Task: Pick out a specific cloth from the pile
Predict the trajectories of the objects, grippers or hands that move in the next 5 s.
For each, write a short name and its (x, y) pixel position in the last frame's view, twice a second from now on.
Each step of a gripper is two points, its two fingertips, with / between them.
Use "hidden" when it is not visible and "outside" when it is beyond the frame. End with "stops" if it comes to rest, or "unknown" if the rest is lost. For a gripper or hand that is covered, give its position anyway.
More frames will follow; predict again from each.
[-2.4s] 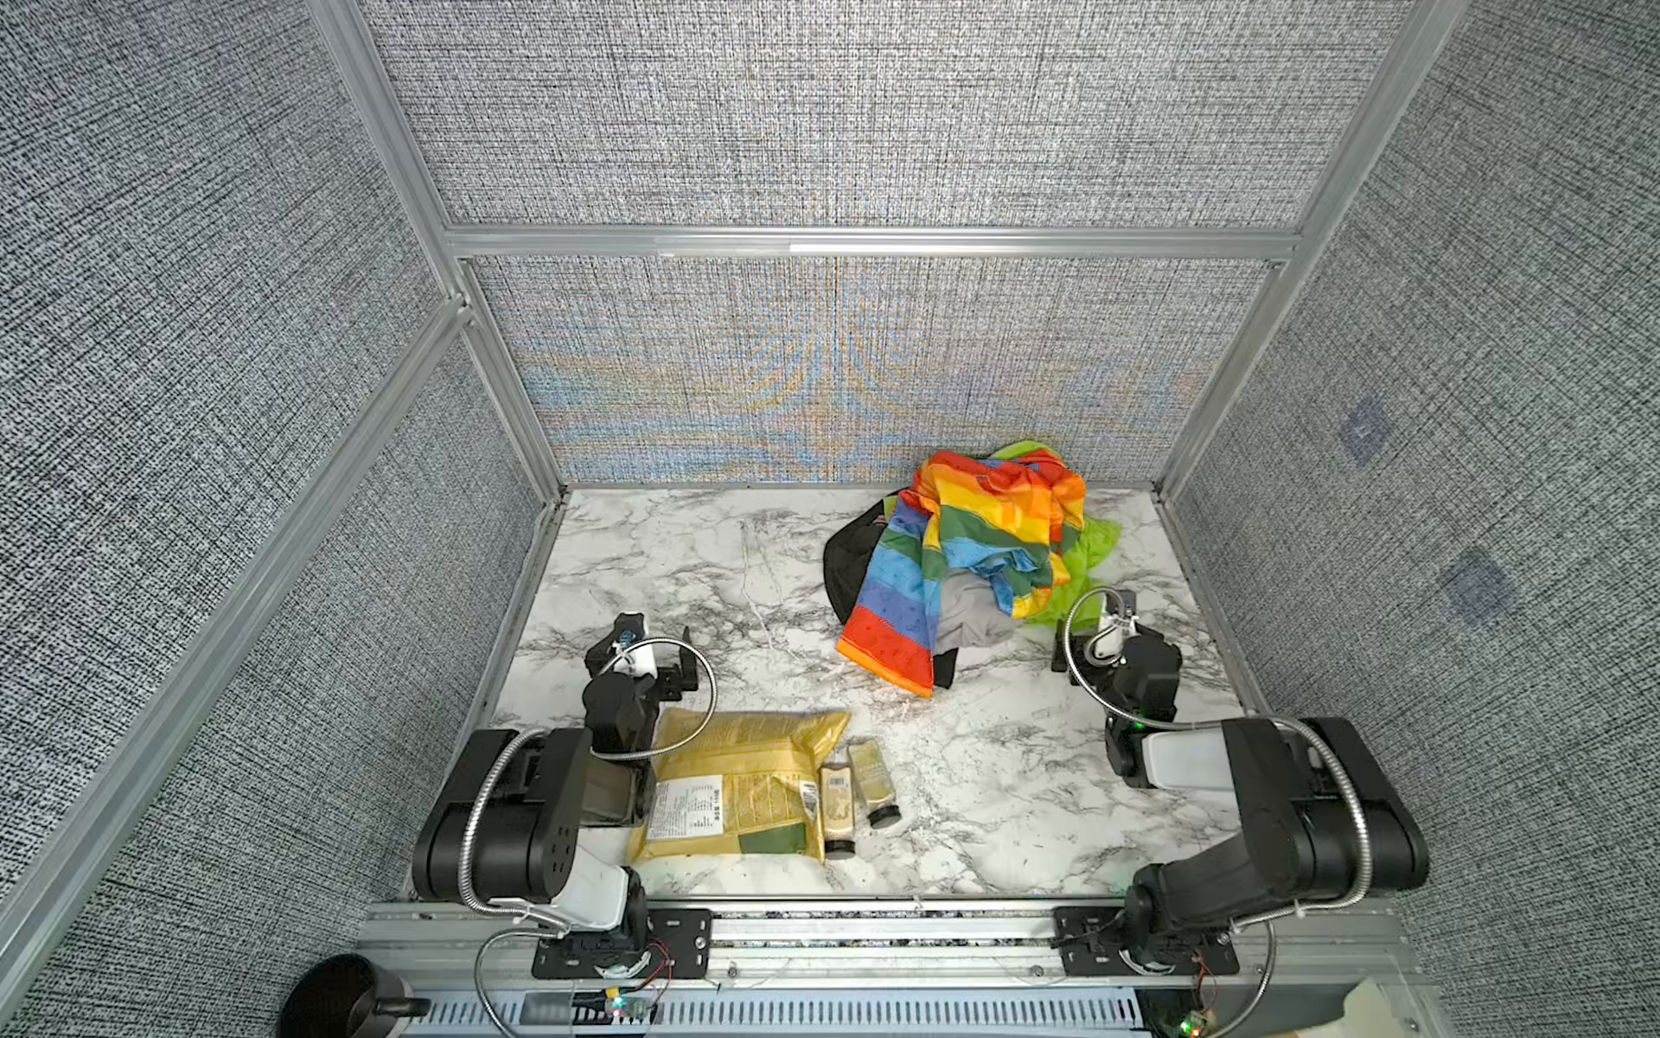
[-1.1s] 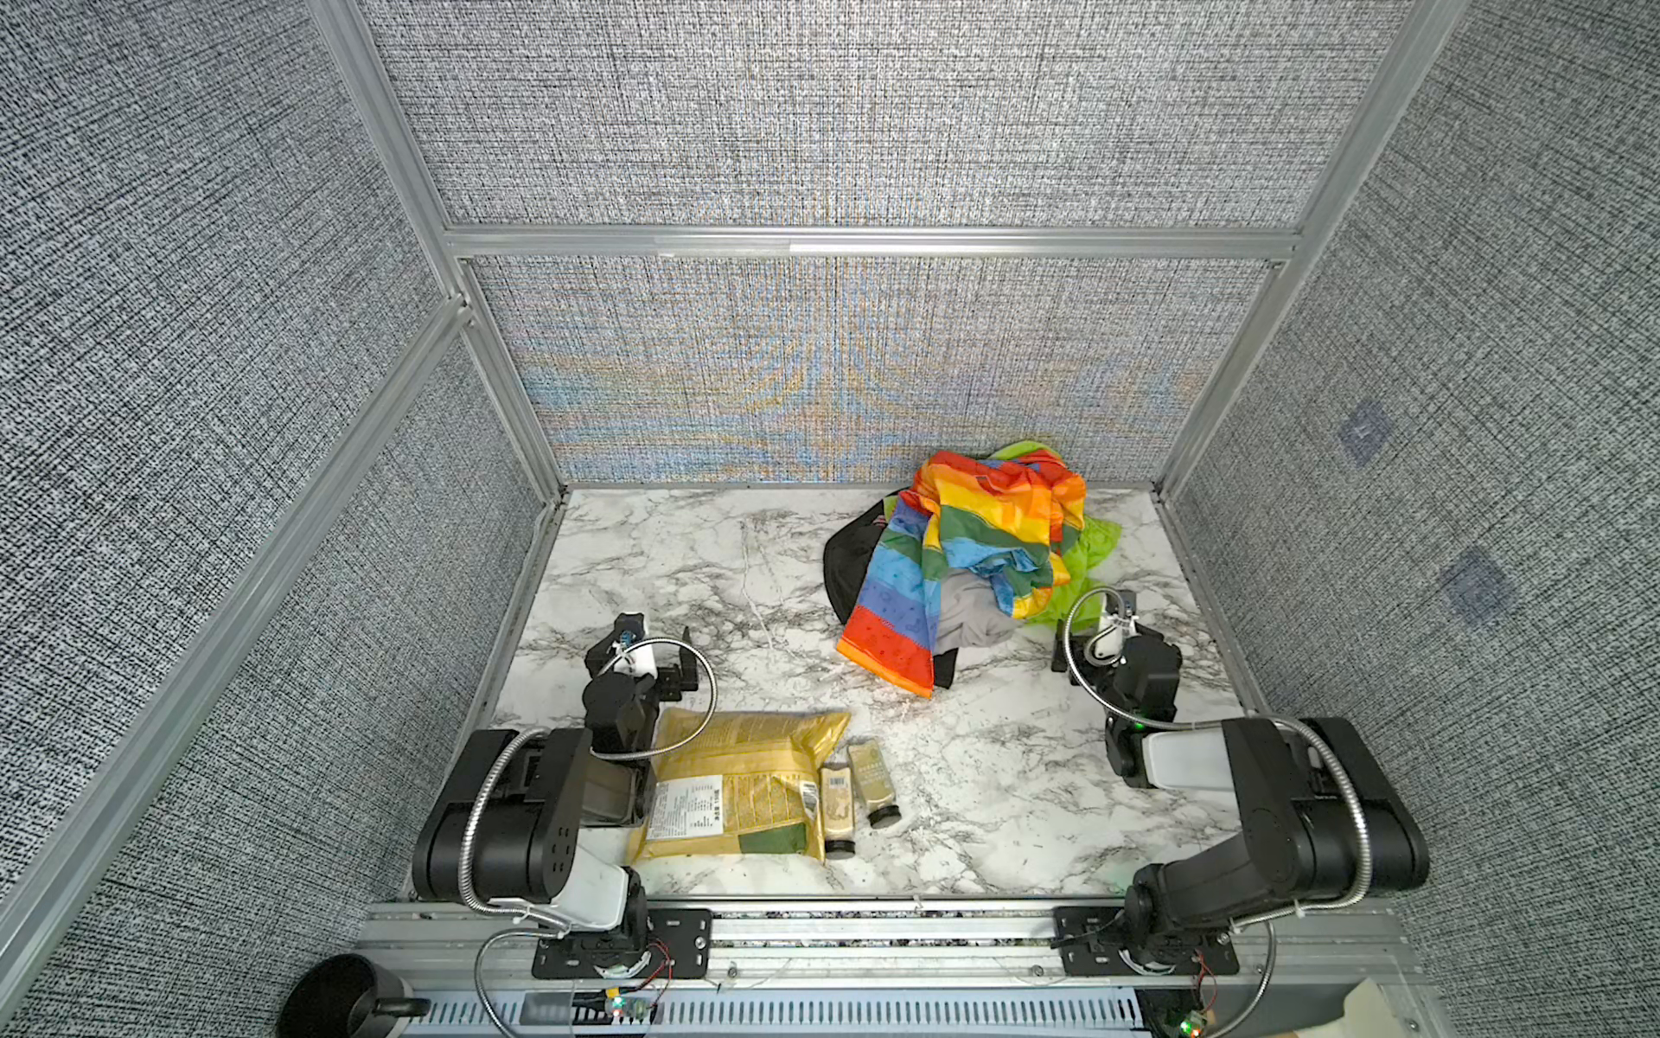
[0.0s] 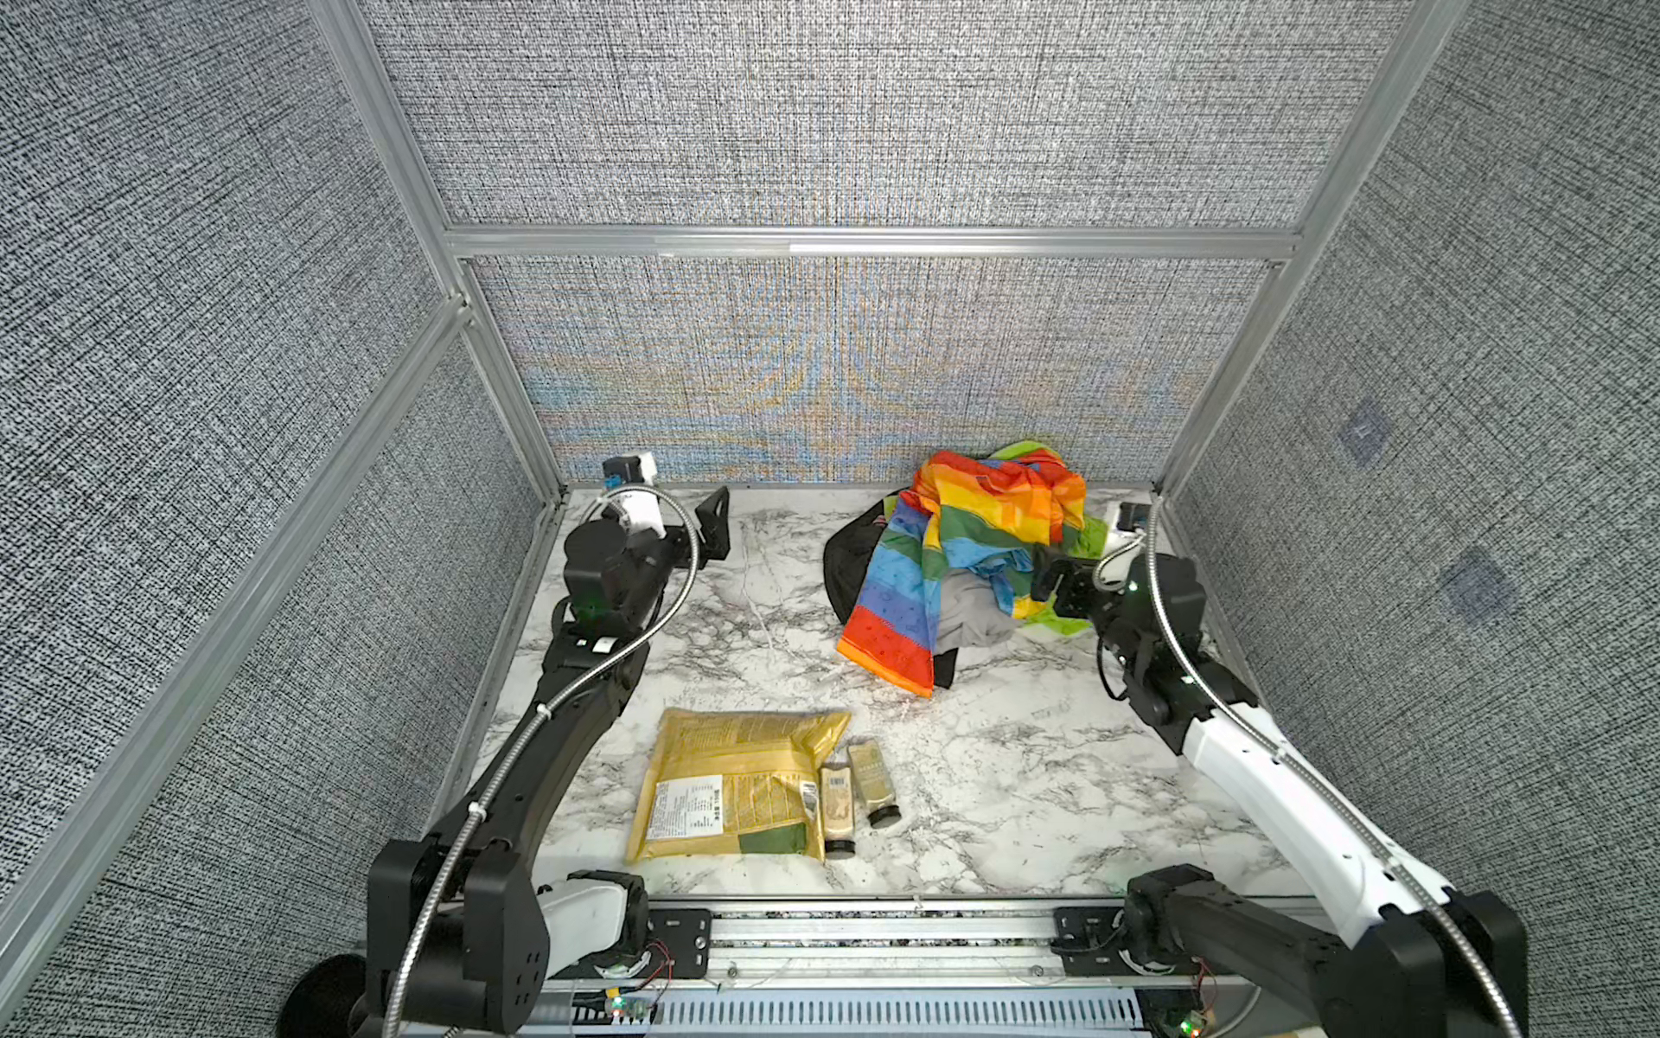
grey cloth: (973, 605) (973, 605) (973, 605) (973, 605) (973, 605) (978, 597) (990, 590) (1004, 586) (1030, 620) (1052, 637) (1060, 625)
robot's left gripper: (659, 489)/(725, 491) (753, 507)/(800, 523) (763, 515)/(809, 530) (777, 523)/(823, 539) (782, 528)/(828, 543) (789, 531)/(835, 548) (792, 532)/(838, 549) (795, 533)/(841, 551) (797, 533)/(843, 551) stops
robot's right gripper: (1036, 546)/(1103, 553) (959, 585)/(1016, 594) (953, 598)/(993, 611) (962, 606)/(995, 620) (977, 615)/(979, 615) (1009, 578)/(1012, 579) (1055, 539)/(1058, 540) (1104, 527)/(1107, 528) (1169, 527)/(1173, 529) (1227, 545)/(1231, 548) (1229, 491)/(1233, 494)

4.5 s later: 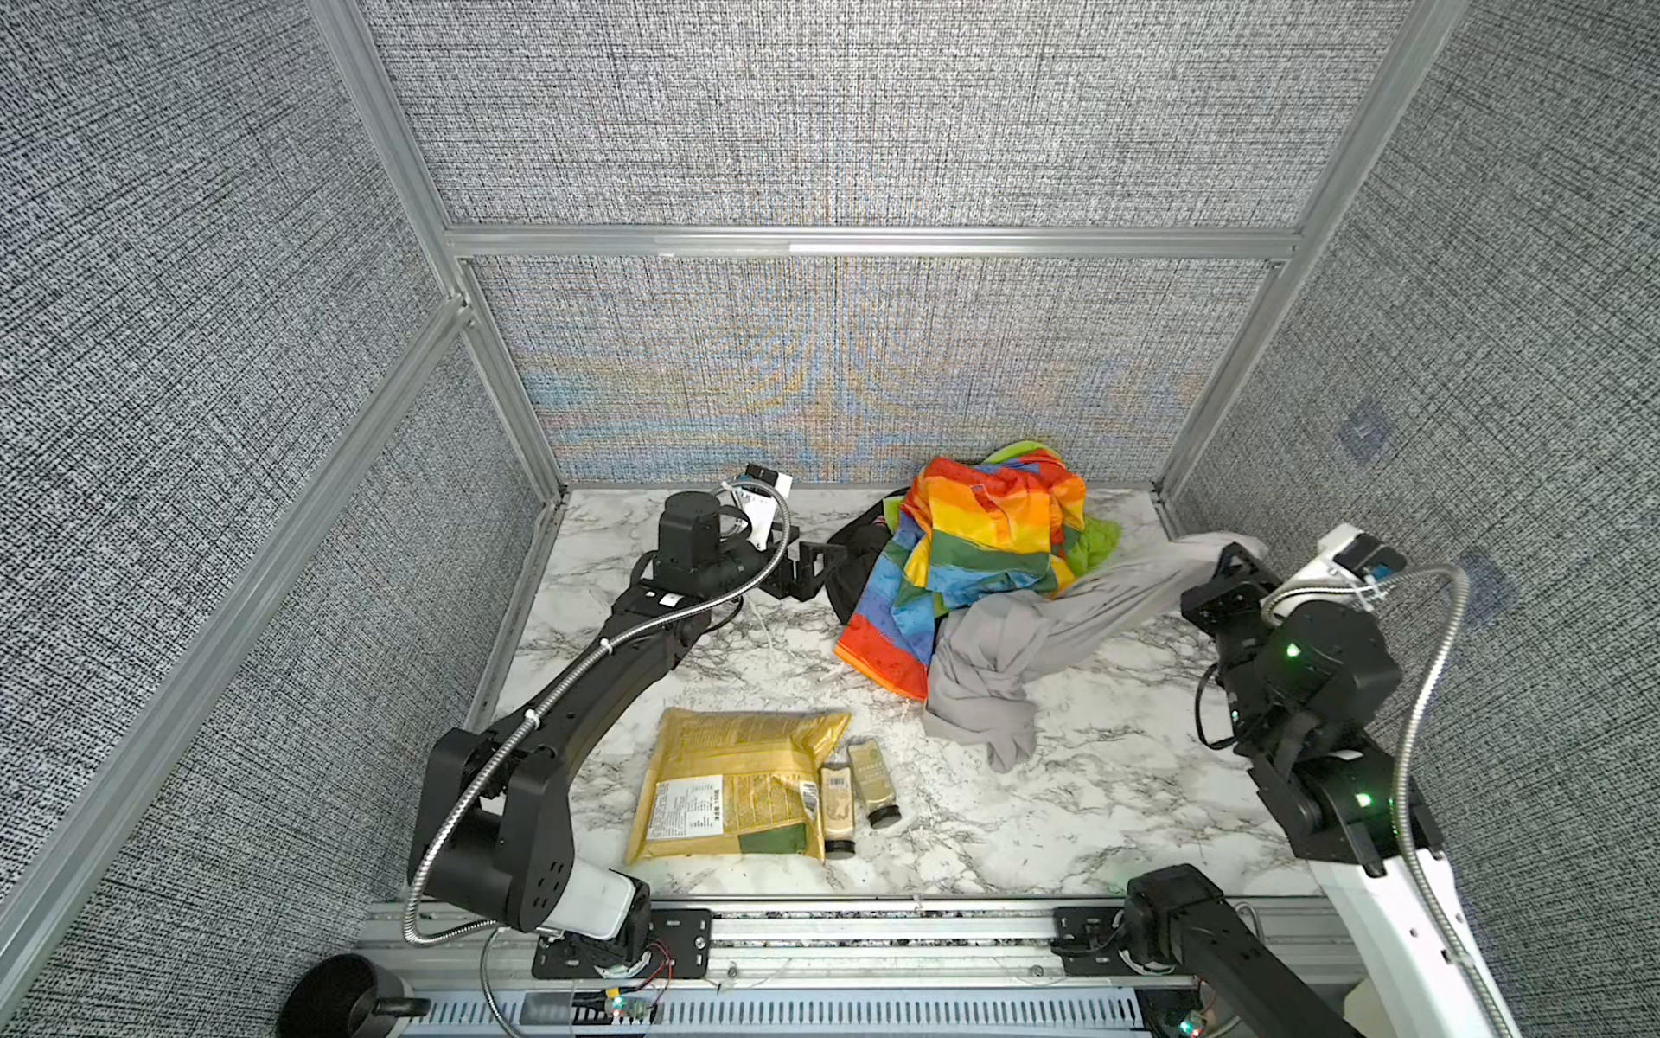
grey cloth: (1053, 638) (1060, 624) (1044, 599) (1009, 594) (1034, 606) (1040, 609) (1007, 605) (934, 569) (890, 469) (751, 395) (657, 409)
robot's left gripper: (800, 532)/(845, 552) (811, 537)/(852, 557) (871, 570)/(907, 604) (944, 604)/(983, 644) (987, 611)/(1029, 651) (1018, 621)/(1029, 629) (971, 561)/(974, 563) (950, 442)/(953, 444) (886, 308)/(889, 310) (720, 226)/(724, 226) (614, 251)/(618, 251)
robot's right gripper: (1233, 546)/(1237, 549) (1220, 485)/(1224, 487) (1111, 420)/(1115, 421) (1088, 412)/(1091, 412) (1092, 421)/(1095, 422) (1101, 426)/(1105, 427) (1116, 483)/(1120, 484) (1011, 516)/(1060, 517) (998, 554)/(1059, 545) (994, 581)/(1050, 563) (997, 598)/(1053, 581)

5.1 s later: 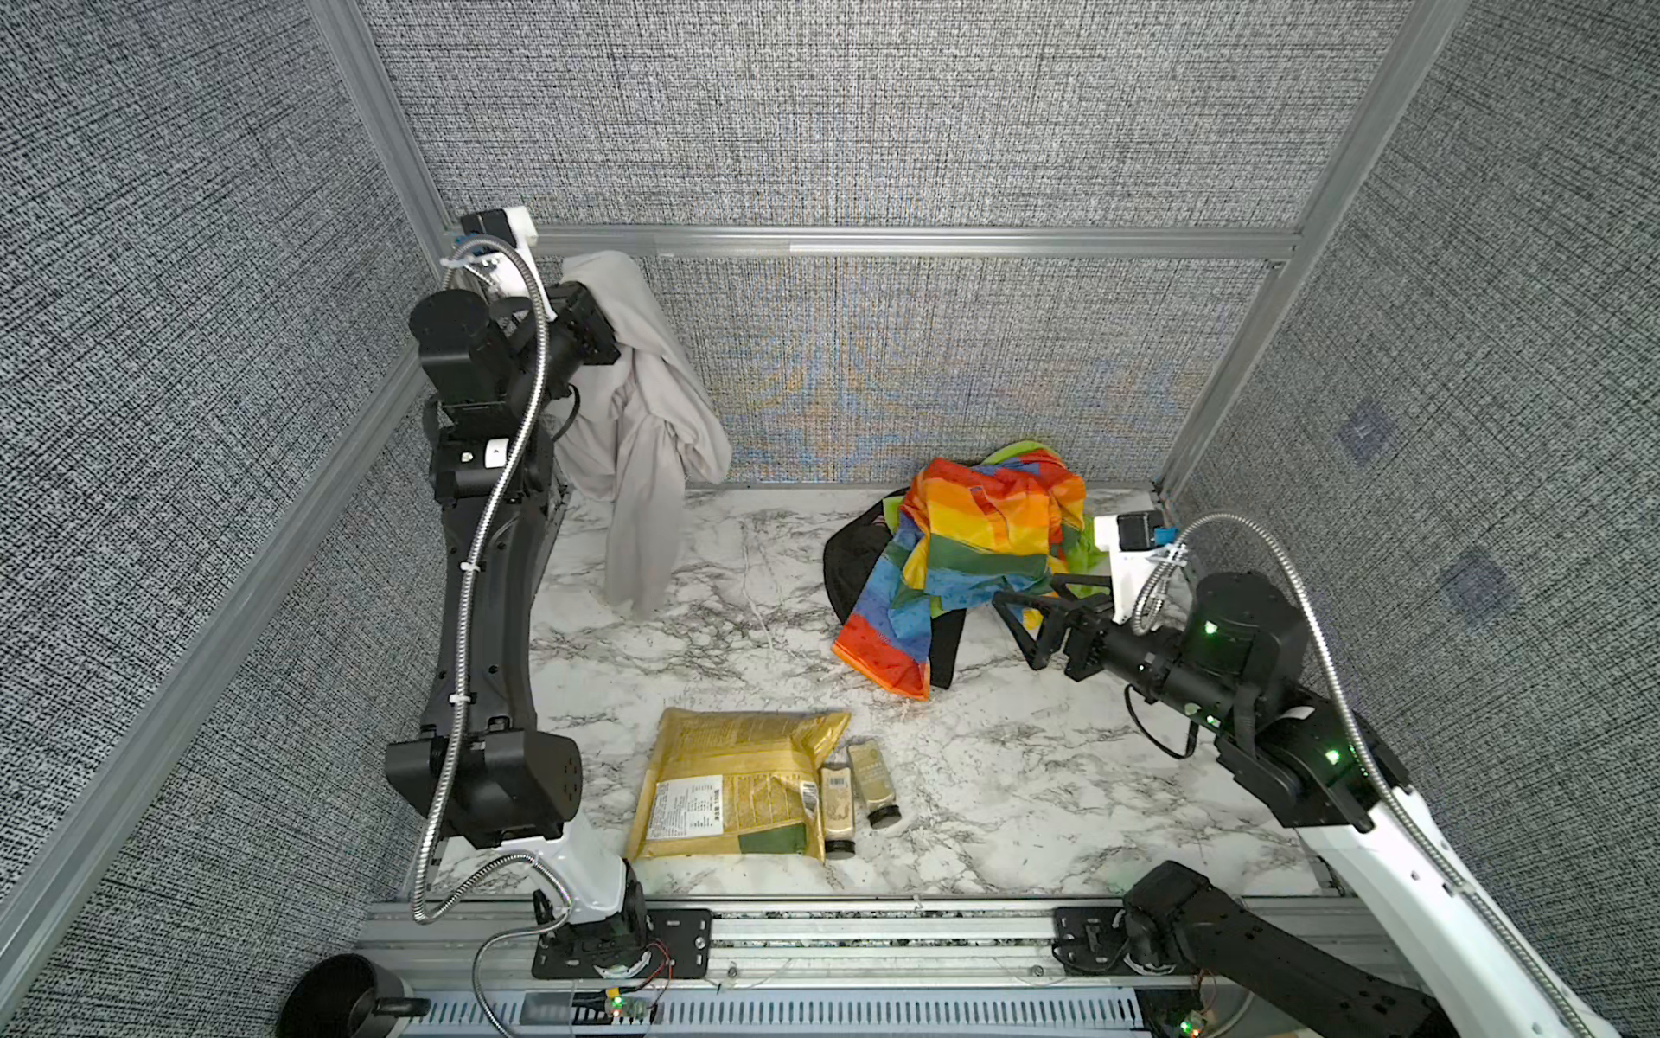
grey cloth: (641, 415) (686, 479) (671, 544) (696, 572) (708, 581) (717, 593) (723, 594) stops
robot's left gripper: (619, 270)/(622, 270) (634, 350)/(638, 350) (656, 429)/(659, 429) (682, 492)/(685, 492) (689, 525)/(692, 525) (692, 582)/(695, 581) (704, 599)/(720, 589) (663, 578)/(712, 557) (676, 571)/(732, 560) (713, 565)/(767, 554) (739, 599)/(792, 588)
robot's right gripper: (995, 597)/(1051, 580) (979, 598)/(1029, 583) (971, 600)/(1023, 589) (980, 598)/(1035, 588) (980, 597)/(1035, 587) (947, 613)/(997, 597) (953, 612)/(1005, 597) (954, 619)/(1008, 605) (963, 598)/(1018, 587) (973, 596)/(1029, 587) (979, 605)/(1035, 596)

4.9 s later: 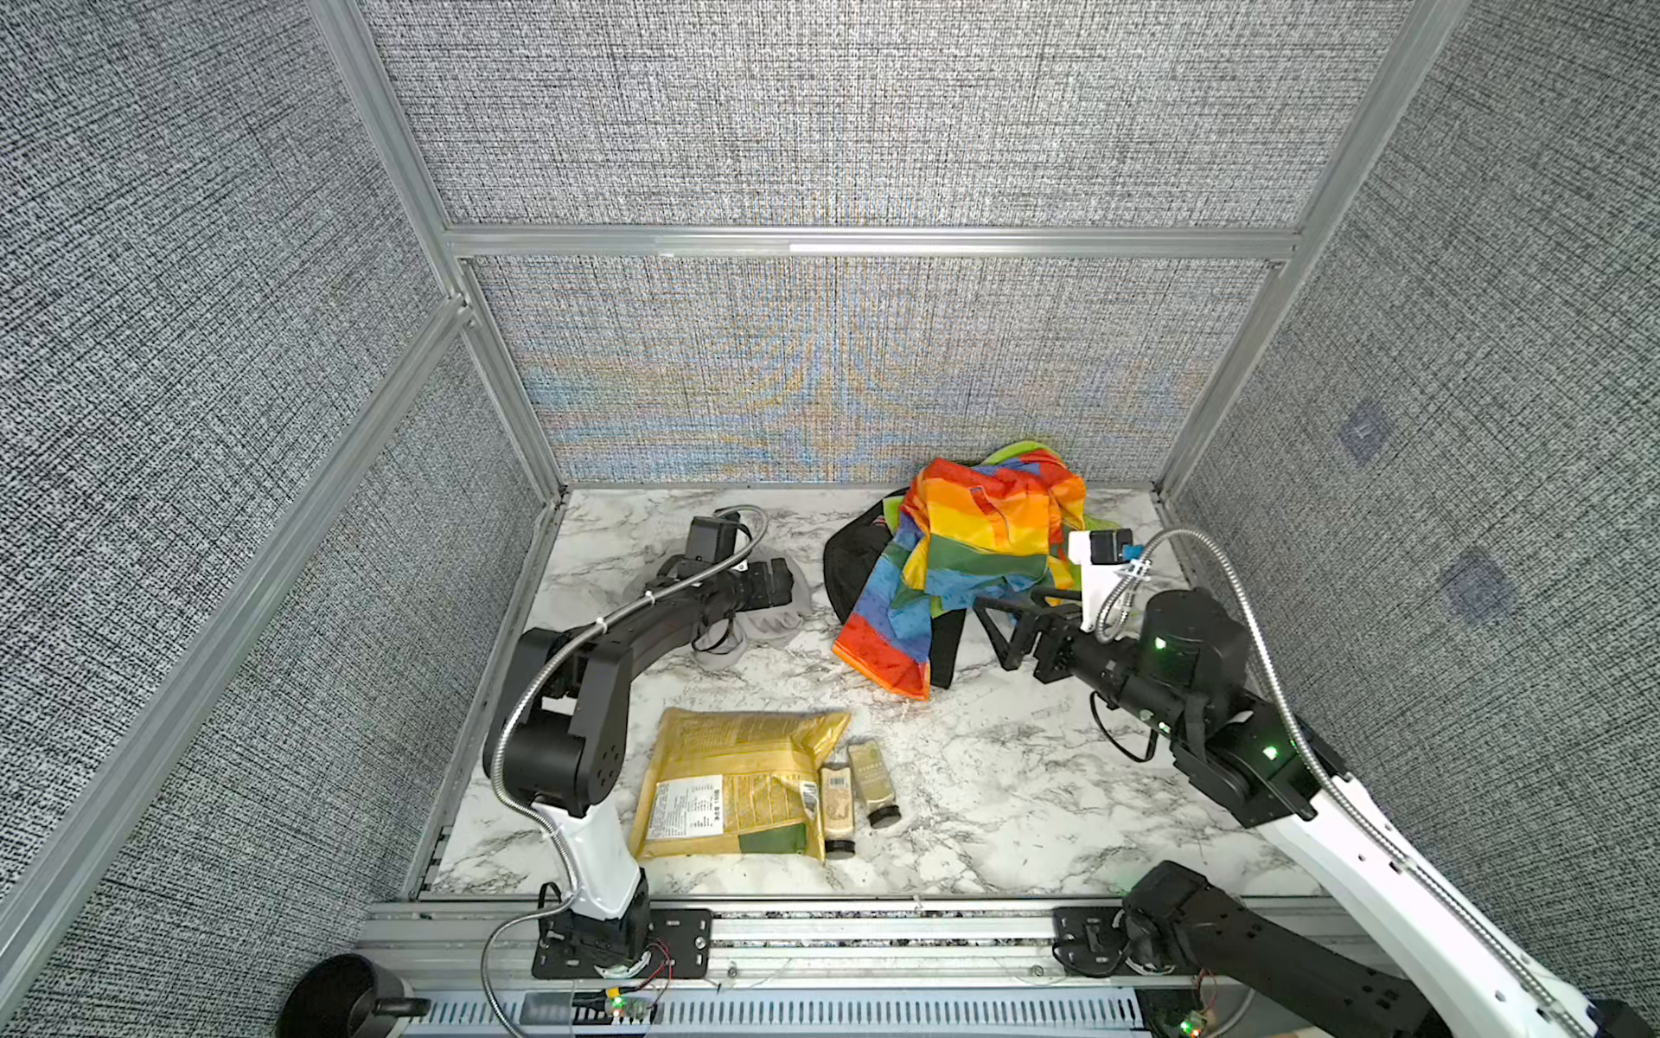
grey cloth: (734, 589) (727, 582) (721, 579) (711, 576) (700, 579) (700, 577) (700, 570) stops
robot's left gripper: (737, 588)/(791, 579) (731, 570)/(782, 558) (705, 543)/(762, 534) (682, 602)/(741, 592) (676, 611)/(734, 597) (687, 614)/(743, 597) (693, 581)/(740, 561) (671, 561)/(721, 537) (725, 629)/(774, 612) (726, 614)/(769, 597) (697, 563)/(754, 549)
robot's right gripper: (976, 602)/(1031, 593) (982, 615)/(1038, 607) (986, 626)/(1043, 617) (982, 631)/(1039, 621) (974, 641)/(1032, 630) (976, 639)/(1035, 629) (978, 644)/(1036, 633) (982, 653)/(1041, 643) (974, 654)/(1033, 643) (975, 649)/(1034, 639) (984, 643)/(1048, 631)

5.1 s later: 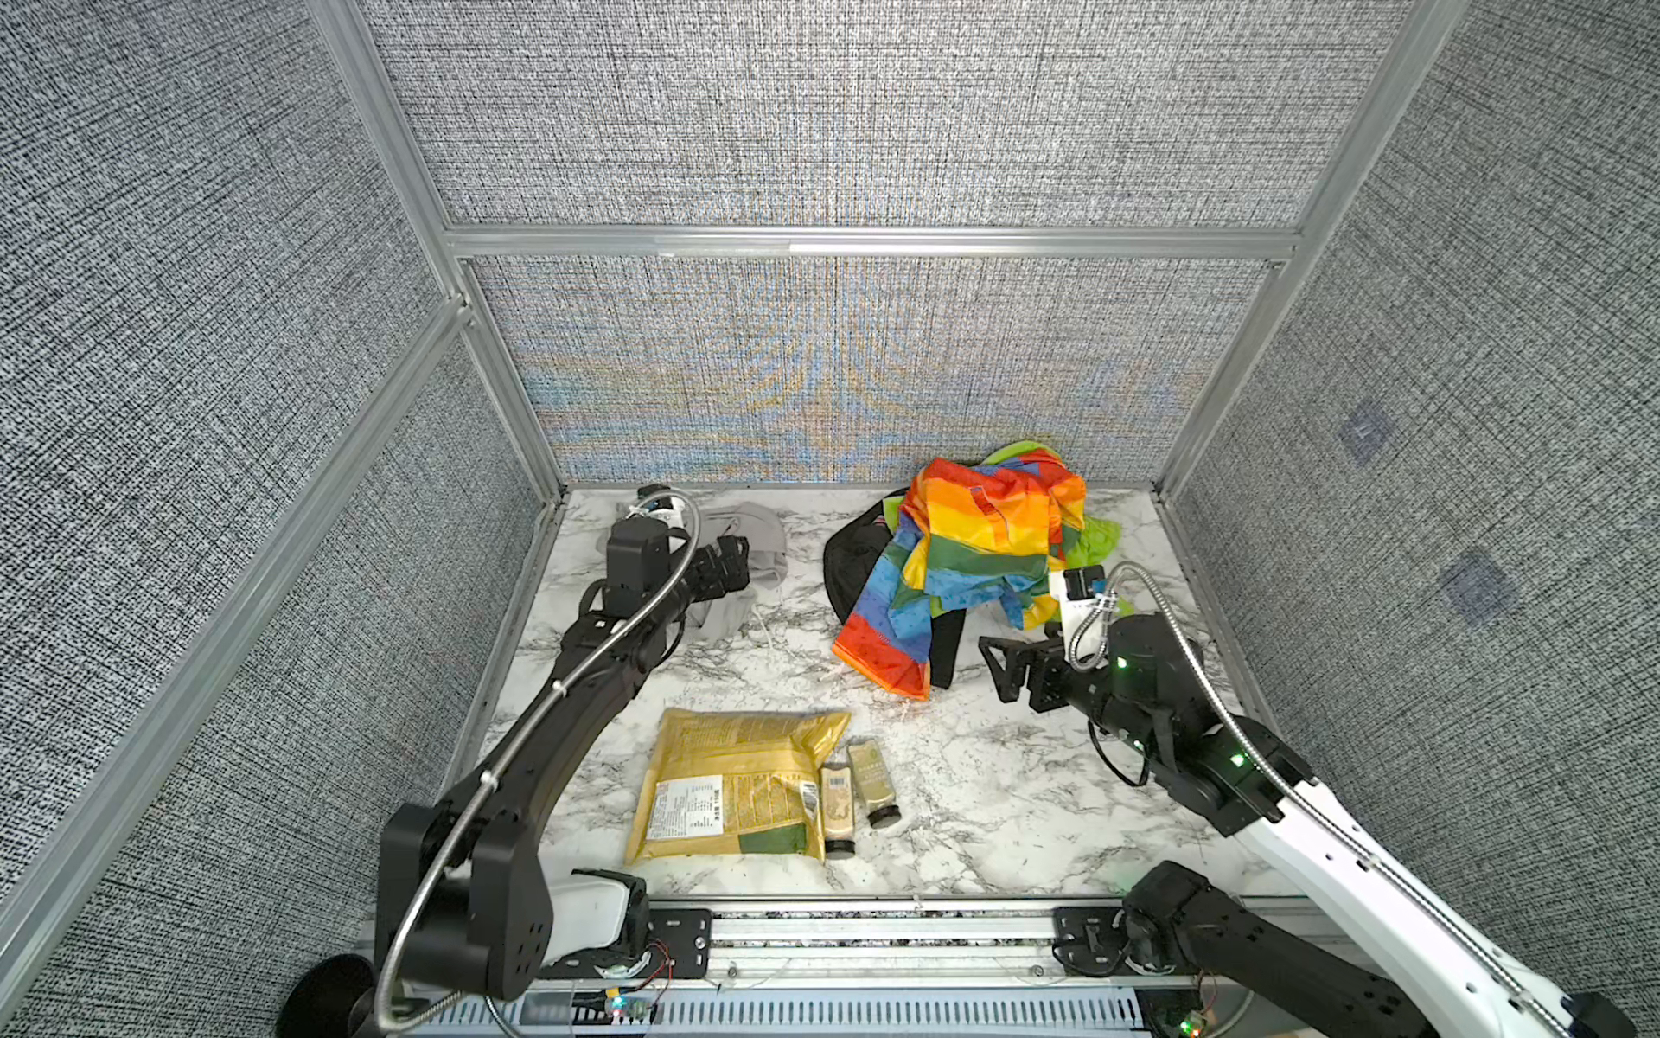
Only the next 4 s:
robot's left gripper: (684, 555)/(745, 543) (620, 643)/(687, 625) (609, 633)/(678, 621) (607, 651)/(675, 643) (608, 645)/(675, 640) (621, 630)/(687, 631) stops
robot's right gripper: (981, 641)/(1045, 627) (987, 639)/(1053, 619) (1012, 647)/(1082, 637) (1022, 649)/(1096, 647) (1043, 631)/(1119, 632) (1070, 631)/(1144, 632) (1079, 632)/(1150, 638) (1072, 621)/(1140, 626) (1070, 634)/(1138, 638)

